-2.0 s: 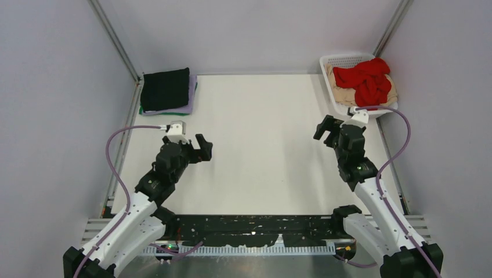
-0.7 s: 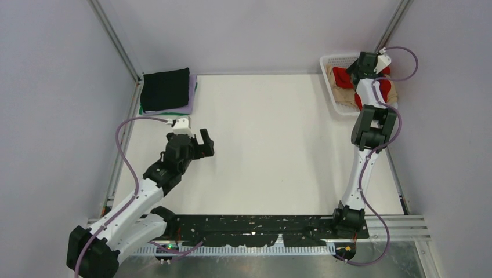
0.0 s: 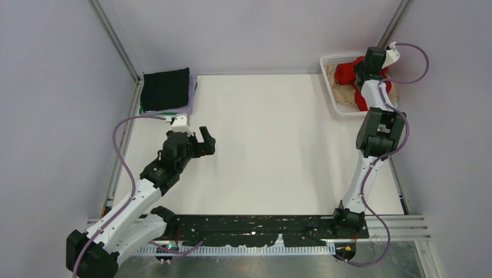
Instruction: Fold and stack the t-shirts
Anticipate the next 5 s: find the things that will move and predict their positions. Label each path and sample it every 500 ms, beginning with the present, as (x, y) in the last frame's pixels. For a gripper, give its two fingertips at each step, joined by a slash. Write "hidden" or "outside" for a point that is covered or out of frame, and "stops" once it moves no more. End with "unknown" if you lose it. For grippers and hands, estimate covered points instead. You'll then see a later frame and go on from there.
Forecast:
red t-shirt: (363, 79) (319, 45) (293, 75) (278, 110) (266, 138) (266, 138) (266, 138) (266, 140) (266, 138) (263, 124) (257, 147)
robot's left gripper: (192, 141)/(214, 139) (189, 142)/(211, 138) (168, 152)/(189, 141) (181, 153)/(202, 144) (207, 138)/(228, 132) (234, 127)/(249, 124) (243, 127)/(253, 125) (252, 127)/(252, 127) (244, 119)/(244, 119) (201, 104)/(202, 104) (145, 122)/(145, 122)
robot's right gripper: (357, 65)/(358, 66) (320, 12)/(321, 12) (247, 53)/(248, 52) (267, 148)/(271, 147) (283, 129)/(304, 128) (298, 133)/(315, 140) (290, 130)/(303, 135) (286, 130)/(291, 133) (294, 122)/(295, 123) (330, 100)/(331, 99) (358, 114)/(359, 114)

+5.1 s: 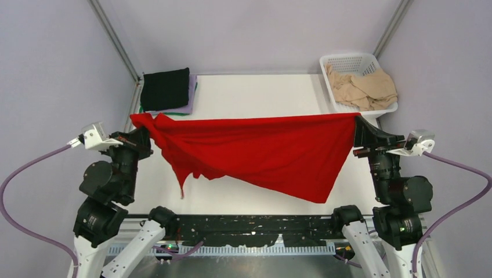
red t-shirt: (256, 150) (247, 149) (253, 148) (262, 143) (263, 139) stops
robot's left gripper: (145, 123)/(145, 123) (153, 131)/(153, 131) (168, 128)/(168, 128) (197, 125)/(198, 125) (185, 118)/(204, 110) (184, 159)/(202, 150) (197, 153)/(213, 146) (198, 154)/(210, 149) (197, 160)/(207, 157) (197, 155)/(205, 152) (201, 154)/(202, 154)
robot's right gripper: (357, 115)/(359, 115) (353, 120)/(354, 120) (346, 110)/(348, 110) (318, 113)/(319, 113) (309, 101)/(330, 107) (318, 116)/(337, 126) (313, 121)/(332, 130) (313, 123)/(333, 132) (313, 126)/(333, 135) (313, 127)/(333, 135) (312, 133)/(333, 141)

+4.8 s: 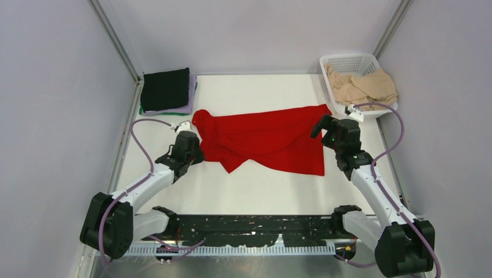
red t-shirt: (263, 139) (263, 139) (263, 139) (262, 138) (260, 138) (246, 134) (239, 134) (238, 169) (248, 171) (252, 173) (255, 165)
robot's left gripper: (201, 153)/(202, 153) (201, 151)/(201, 151) (200, 151)/(201, 151) (200, 152)/(200, 152) (199, 150)/(199, 150) (179, 116)/(179, 115) (115, 102)/(115, 102) (63, 121)/(64, 121) (130, 96)/(131, 96) (196, 101)/(197, 100) (205, 89)/(205, 89)
robot's right gripper: (313, 128)/(333, 137) (313, 154)/(334, 163) (314, 169)/(326, 173) (315, 170)/(324, 174) (317, 166)/(318, 167) (339, 114)/(340, 114) (379, 88)/(381, 88) (417, 116)/(419, 116) (373, 113)/(375, 113) (328, 128)/(329, 129) (322, 109)/(323, 110)

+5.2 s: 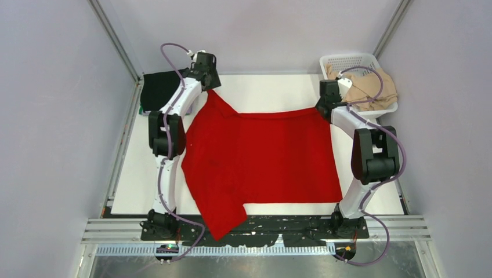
robot's left gripper: (204, 88)/(215, 85) (207, 106)/(224, 96) (219, 111)/(232, 98) (223, 113)/(236, 98) (234, 100)/(243, 84) (245, 92)/(254, 77) (219, 108)/(237, 98) (209, 152)/(227, 144) (205, 153)/(223, 144) (200, 146)/(219, 137) (204, 147)/(223, 139)
robot's right gripper: (323, 106)/(325, 107) (306, 100)/(325, 109) (300, 105)/(319, 114) (300, 104)/(318, 112) (300, 103)/(319, 112) (302, 103)/(321, 111) (297, 109)/(316, 116) (282, 106)/(297, 114) (278, 93)/(293, 102) (285, 96)/(303, 103) (294, 134)/(314, 140)

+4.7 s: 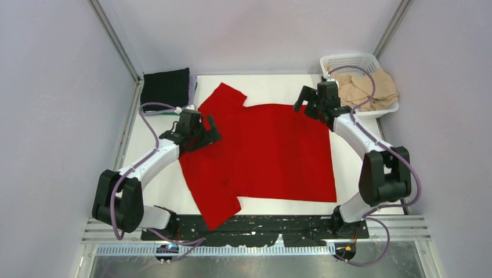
red t-shirt: (254, 153) (254, 153) (253, 147) (253, 142) (254, 142) (254, 142) (254, 142) (254, 142) (254, 142) (253, 143) (251, 148)
robot's left gripper: (201, 145)/(220, 137) (205, 141)/(224, 133) (206, 130)/(222, 119) (206, 125)/(222, 113) (203, 168)/(224, 163) (199, 210)/(215, 210) (206, 211)/(212, 212) (209, 210)/(210, 210) (212, 214)/(213, 214) (211, 216)/(212, 216) (214, 228)/(214, 228)
robot's right gripper: (293, 107)/(312, 114) (293, 136)/(312, 141) (290, 122)/(309, 127) (291, 112)/(310, 117) (299, 131)/(319, 137) (303, 136)/(323, 143) (307, 137)/(327, 145) (314, 147)/(334, 157) (318, 175)/(335, 189) (322, 177)/(328, 183) (325, 179)/(326, 180)

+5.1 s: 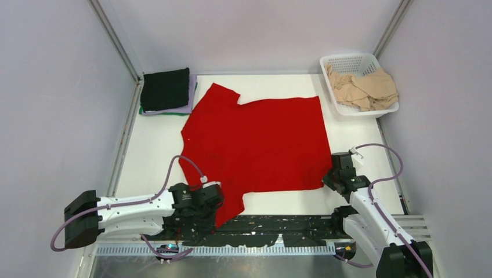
red t-shirt: (251, 148) (252, 145) (252, 140) (253, 135) (253, 132) (254, 131) (254, 131) (254, 131) (256, 142) (256, 158) (254, 164)
robot's left gripper: (214, 228)/(214, 228) (223, 206)/(224, 206) (221, 164)/(221, 164) (216, 140)/(216, 140) (215, 126)/(215, 126) (213, 115)/(220, 115) (203, 125)/(224, 121) (211, 151)/(229, 145) (213, 162)/(231, 155) (211, 187)/(229, 180) (208, 193)/(227, 187)
robot's right gripper: (325, 179)/(326, 180) (323, 174)/(324, 175) (321, 159)/(323, 160) (324, 147)/(325, 148) (327, 145)/(328, 145) (324, 140)/(332, 144) (319, 130)/(338, 142) (283, 148)/(303, 153) (288, 163)/(309, 166) (293, 187)/(315, 188) (295, 198)/(317, 199)

